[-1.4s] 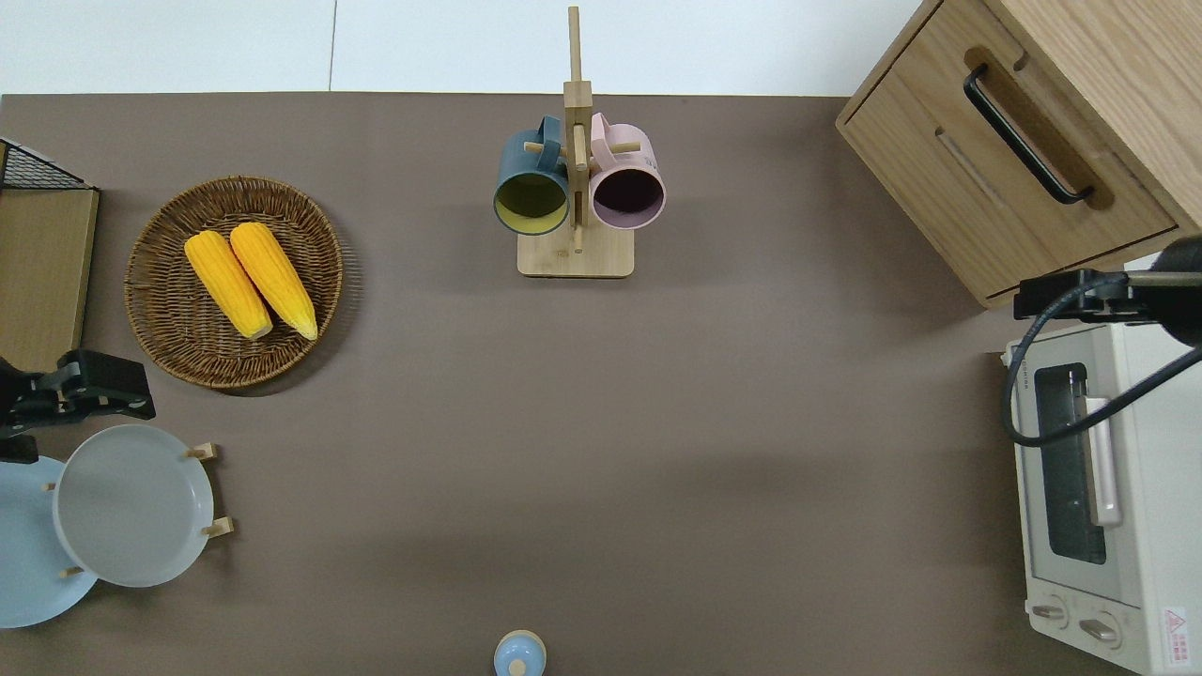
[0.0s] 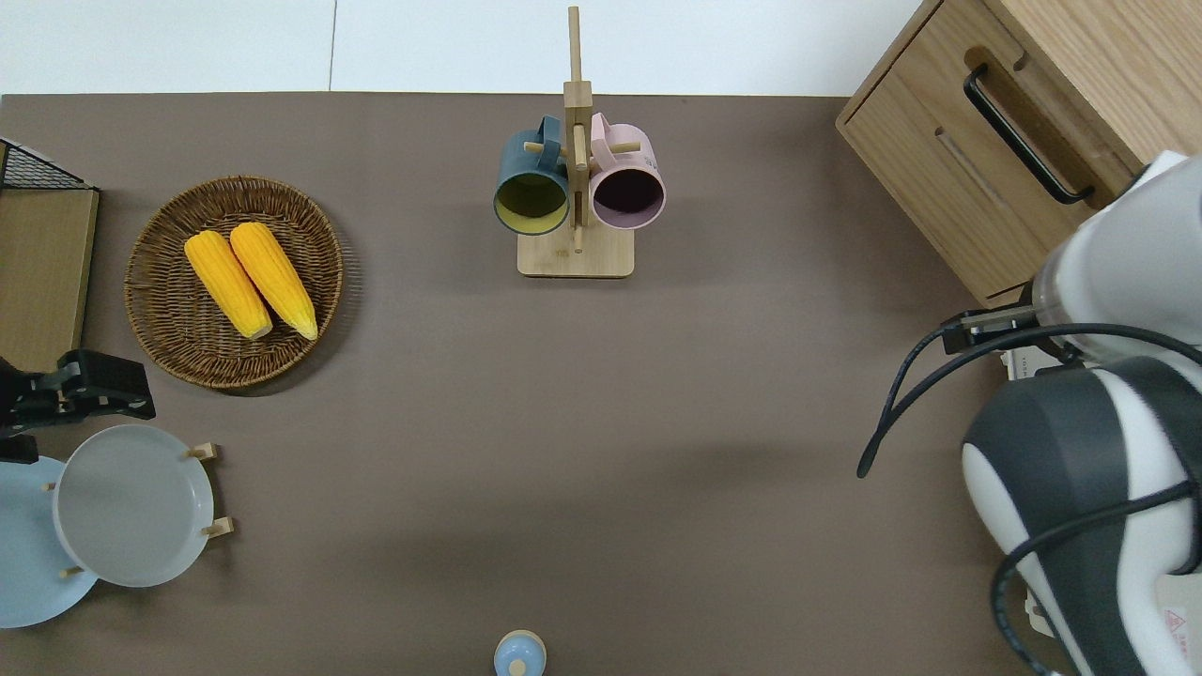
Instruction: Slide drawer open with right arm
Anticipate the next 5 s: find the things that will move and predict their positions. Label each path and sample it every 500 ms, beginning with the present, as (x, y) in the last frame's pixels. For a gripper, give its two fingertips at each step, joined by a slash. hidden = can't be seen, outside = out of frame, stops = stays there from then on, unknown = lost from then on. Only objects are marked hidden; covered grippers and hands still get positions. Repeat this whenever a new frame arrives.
wooden drawer with black handle: (1148, 51) (1148, 51) (1148, 51) (1148, 51) (1148, 51) (1148, 51) (1148, 51) (1147, 51) (1130, 63) (1083, 97) (1018, 142)
small green carton: hidden hidden hidden hidden hidden hidden hidden hidden hidden (1035, 164) (976, 208)
robot's right gripper: (1088, 324)/(979, 340) (1092, 281)/(984, 312) (1040, 242)/(963, 282) (1052, 192)/(989, 237) (1075, 150)/(1017, 197) (1073, 139)/(1021, 183) (1077, 136)/(1035, 168) (1060, 147)/(1048, 155) (1038, 164)/(1024, 172) (995, 195)/(982, 203) (929, 246)/(917, 253)

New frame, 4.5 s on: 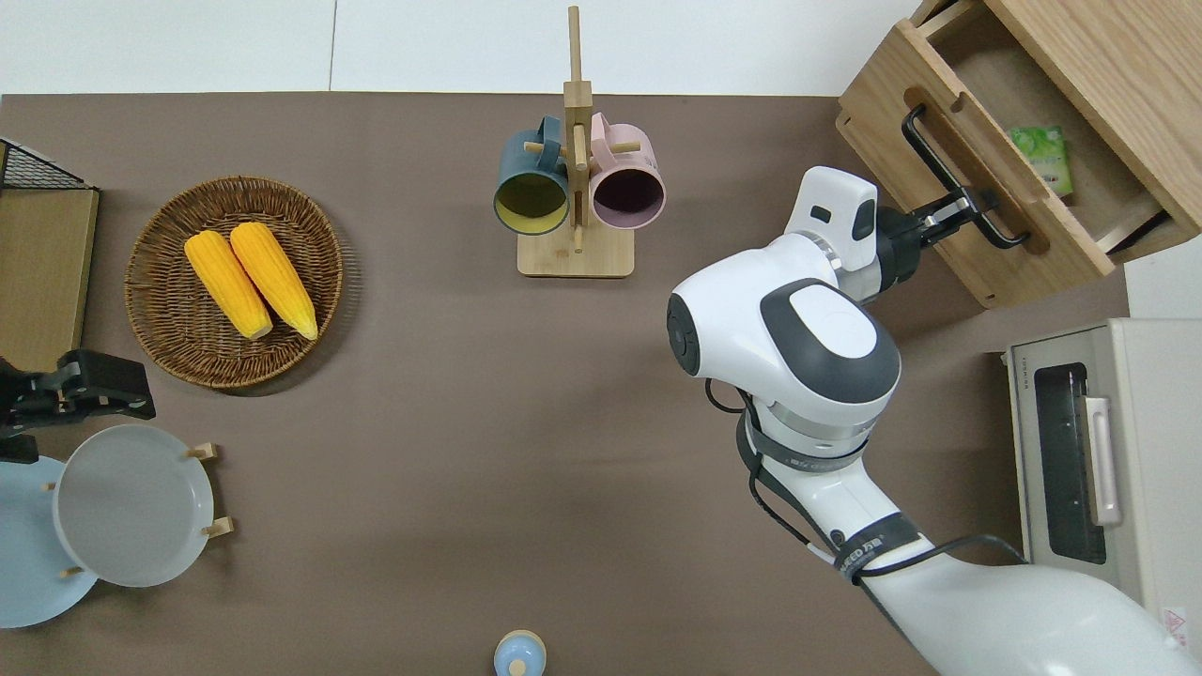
wooden drawer with black handle: (1087, 94) (1022, 140) (973, 175) (950, 193) stops
small green carton: (1039, 161) (979, 205) (932, 241) (909, 257) stops
robot's right gripper: (998, 193)/(985, 201) (933, 243)/(921, 250) (871, 291)/(859, 297) (852, 308)/(841, 314) (852, 307)/(834, 317) (868, 305)/(807, 333) (829, 344)/(766, 365) (827, 369)/(757, 385) (885, 366)/(789, 373) (1014, 402)/(897, 400) (1072, 412)/(963, 400)

